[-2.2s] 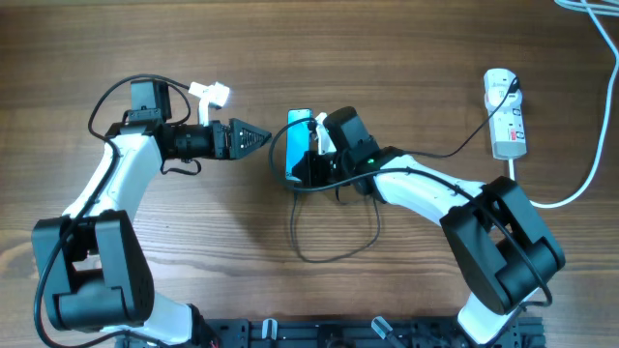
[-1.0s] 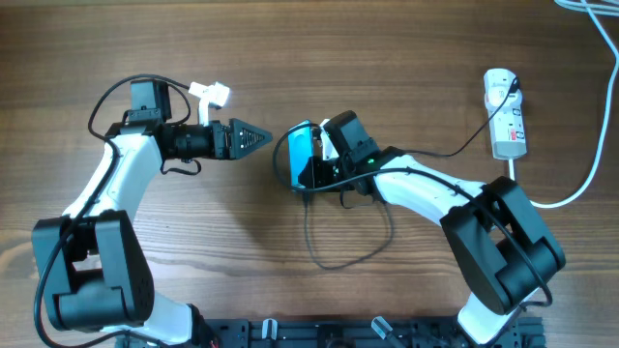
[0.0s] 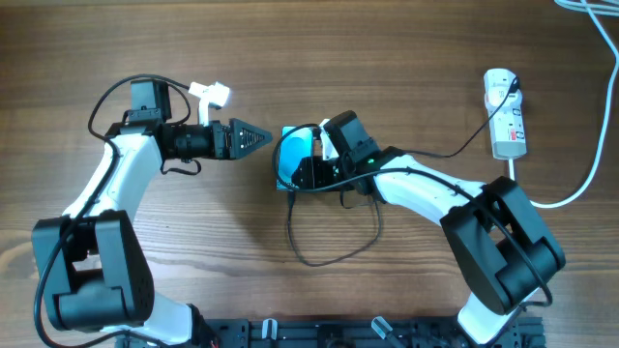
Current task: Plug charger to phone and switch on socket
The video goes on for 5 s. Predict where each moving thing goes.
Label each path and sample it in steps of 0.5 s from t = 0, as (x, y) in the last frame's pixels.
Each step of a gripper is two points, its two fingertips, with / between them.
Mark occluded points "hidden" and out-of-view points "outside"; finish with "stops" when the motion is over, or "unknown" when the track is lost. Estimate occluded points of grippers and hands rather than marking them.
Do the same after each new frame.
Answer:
robot's right gripper: (293, 179)/(315, 179) (284, 177)/(320, 176) (290, 181)/(327, 181) (322, 153)/(366, 150) (348, 143)/(394, 142) (403, 124)/(454, 131) (490, 118)/(538, 144) (504, 134)/(546, 163) (527, 115)/(566, 146) (527, 109)/(565, 140) (516, 119)/(551, 149)

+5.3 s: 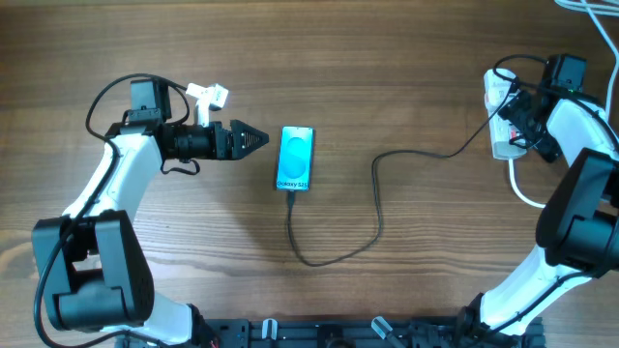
robot's right gripper: (514, 118)/(547, 148) (527, 125)/(557, 158) (520, 110)/(553, 141) (520, 110)/(552, 141) (519, 111)/(550, 141) (518, 111)/(550, 142) (518, 111)/(550, 142) stops

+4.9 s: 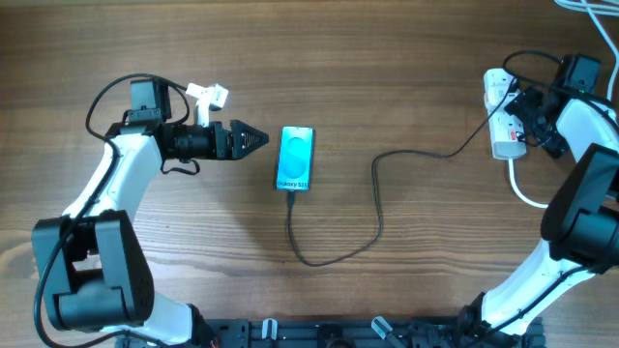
robot's right gripper: (515, 113)/(547, 143) (490, 123)/(526, 148) (488, 129)/(526, 152) (489, 116)/(528, 134) (489, 116)/(528, 133) (489, 116)/(529, 133) (489, 116)/(529, 133) (489, 116)/(529, 133) (489, 116)/(529, 133) (489, 116)/(529, 133) (503, 97)/(544, 116)

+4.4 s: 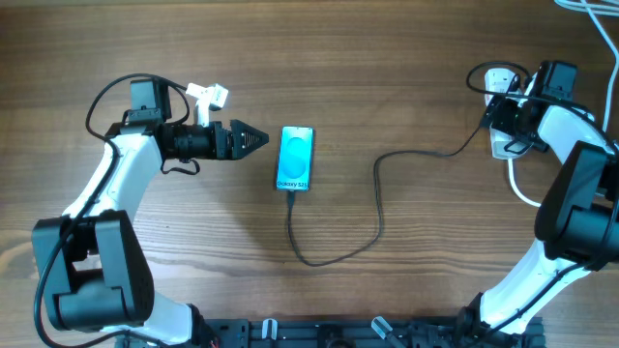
black charger cable: (378, 193) (378, 193) (410, 188) stops
robot's right gripper: (489, 116)/(529, 133) (493, 111)/(533, 129) (593, 3)/outside (606, 24)/outside (555, 99)/(609, 132) (554, 105)/(608, 138) (515, 144)/(564, 173) (463, 229)/(503, 255) (470, 221)/(510, 247) (464, 204)/(504, 225) (455, 206)/(495, 223)

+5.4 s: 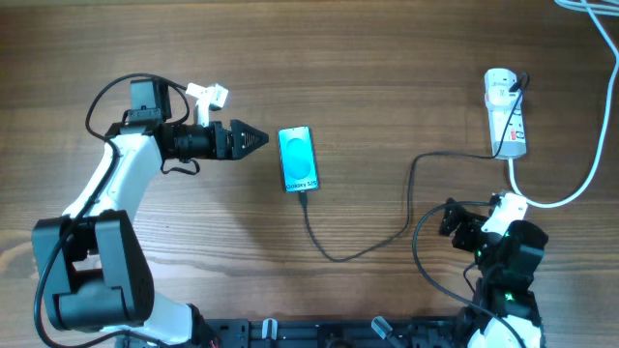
robot's left gripper: (243, 138)/(266, 138) (243, 138)/(266, 138) (243, 138)/(266, 138) (243, 138)/(266, 138) (243, 138)/(266, 138) (243, 138)/(266, 138) (238, 140)/(268, 143) (201, 138)/(242, 143) (196, 159)/(238, 164) (215, 173)/(253, 181) (216, 174)/(254, 184)
robot's right gripper: (449, 201)/(490, 212) (454, 184)/(499, 189) (463, 178)/(514, 177) stops

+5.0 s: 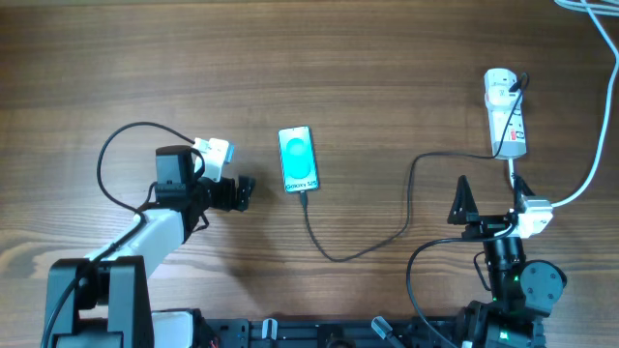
robot's left gripper: (216, 174)/(254, 184) (217, 178)/(255, 190) (215, 188)/(254, 200) (211, 208)/(250, 218) (209, 217)/(250, 226) (196, 192)/(242, 203) (168, 181)/(220, 188) (154, 184)/(208, 184) stops

